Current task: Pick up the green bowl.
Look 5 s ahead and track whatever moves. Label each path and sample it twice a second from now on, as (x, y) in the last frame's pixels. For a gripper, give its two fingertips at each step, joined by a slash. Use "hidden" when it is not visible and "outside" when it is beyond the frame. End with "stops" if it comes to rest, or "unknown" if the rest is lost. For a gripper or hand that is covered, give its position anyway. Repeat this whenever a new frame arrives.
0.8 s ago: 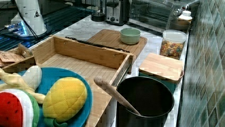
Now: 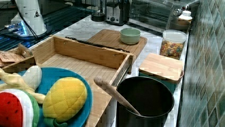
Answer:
green bowl: (130, 36) (130, 36) (130, 36) (130, 36) (130, 36) (130, 36) (130, 36) (130, 36) (130, 36) (128, 28) (124, 16)
black robot gripper: outside outside outside (117, 15)/(136, 15) (115, 20)/(134, 20) (113, 26)/(131, 26) (110, 33)/(128, 33) (113, 36)/(126, 34) (119, 39)/(123, 33) (116, 31)/(121, 25) (111, 19)/(116, 13)

